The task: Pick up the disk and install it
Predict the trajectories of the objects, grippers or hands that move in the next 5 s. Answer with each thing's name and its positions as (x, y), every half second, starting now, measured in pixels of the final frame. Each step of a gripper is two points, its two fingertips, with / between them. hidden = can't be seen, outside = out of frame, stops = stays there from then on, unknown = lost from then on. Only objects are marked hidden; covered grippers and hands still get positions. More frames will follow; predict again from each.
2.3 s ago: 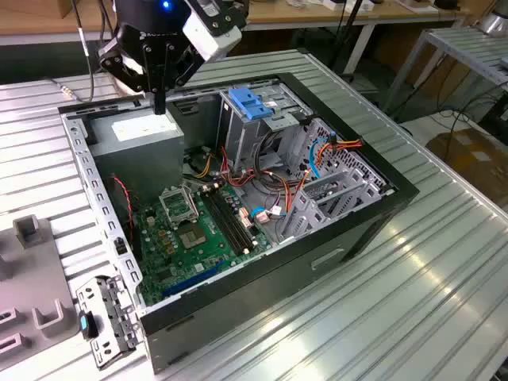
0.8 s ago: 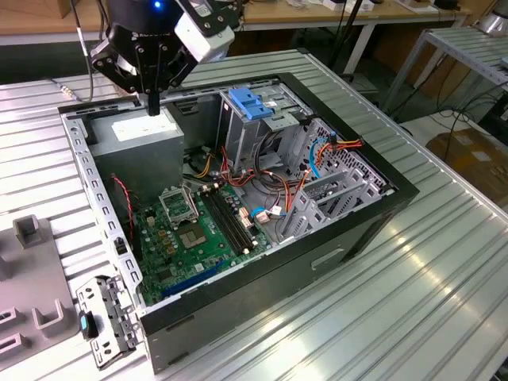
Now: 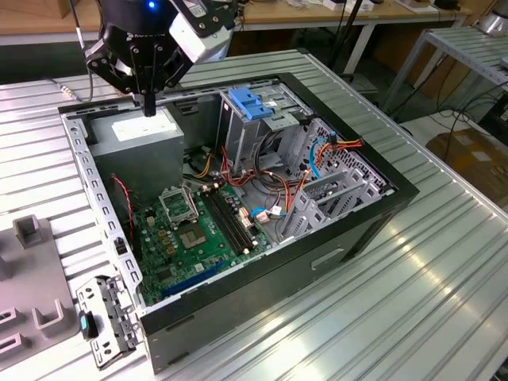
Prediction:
gripper: (150, 115)/(150, 115) (148, 115)/(148, 115) (146, 116)/(145, 116) (142, 117)/(141, 117) (138, 118)/(138, 118) (136, 118)/(136, 118) (134, 119)/(134, 119) (132, 119)/(132, 119) (130, 120)/(129, 120) (127, 121)/(126, 121) (124, 121)/(124, 121)

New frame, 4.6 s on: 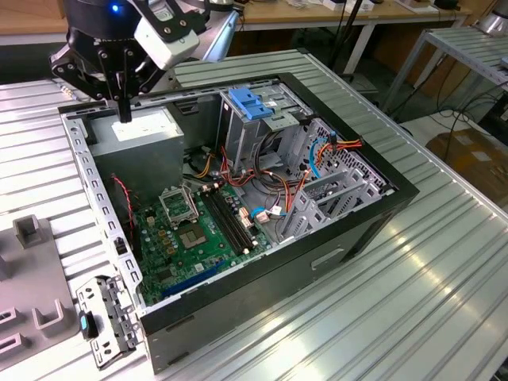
gripper: (126, 121)/(126, 121) (124, 121)/(124, 122) (121, 122)/(121, 122) (119, 123)/(118, 123) (116, 123)/(116, 124) (114, 124)/(113, 124) (111, 125)/(111, 125) (110, 125)/(109, 125) (107, 126)/(106, 126) (103, 127)/(102, 127) (100, 128)/(99, 128)

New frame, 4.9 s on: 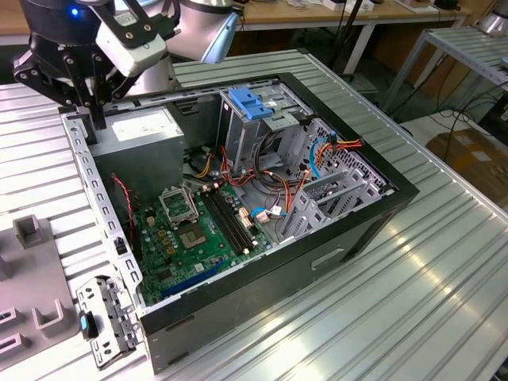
gripper: (100, 128)/(100, 128) (98, 128)/(97, 128) (96, 129)/(95, 129) (94, 130)/(93, 130) (91, 130)/(91, 130) (89, 131)/(88, 131) (87, 132)/(86, 132) (85, 132)/(84, 132) (83, 133)/(83, 133) stops

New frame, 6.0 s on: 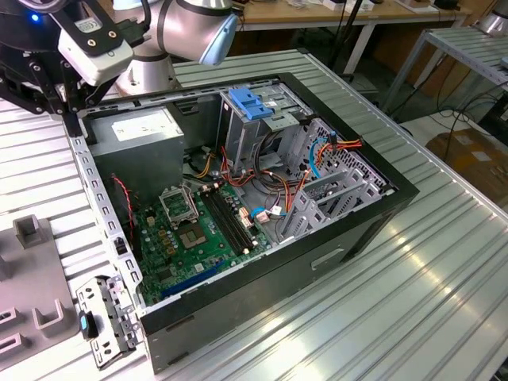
gripper: (76, 135)/(75, 135) (73, 136)/(73, 136) (70, 137)/(69, 137) (68, 137)/(68, 137) (68, 137)/(67, 137) (63, 133)/(62, 133) (53, 132)/(52, 132) (40, 131)/(40, 131) (28, 132)/(27, 132) (18, 132)/(18, 132) (6, 133)/(5, 133)

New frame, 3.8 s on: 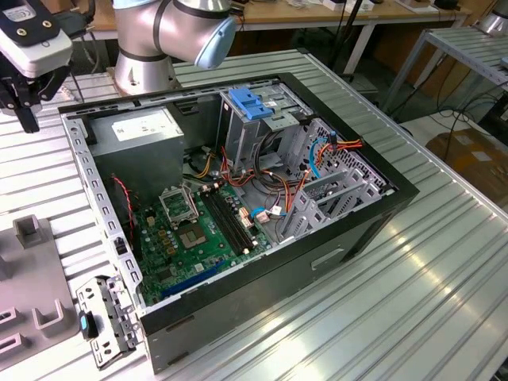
gripper: (32, 131)/(31, 131) (22, 132)/(22, 132) (10, 133)/(10, 133) (0, 134)/outside outside outside outside outside outside outside outside

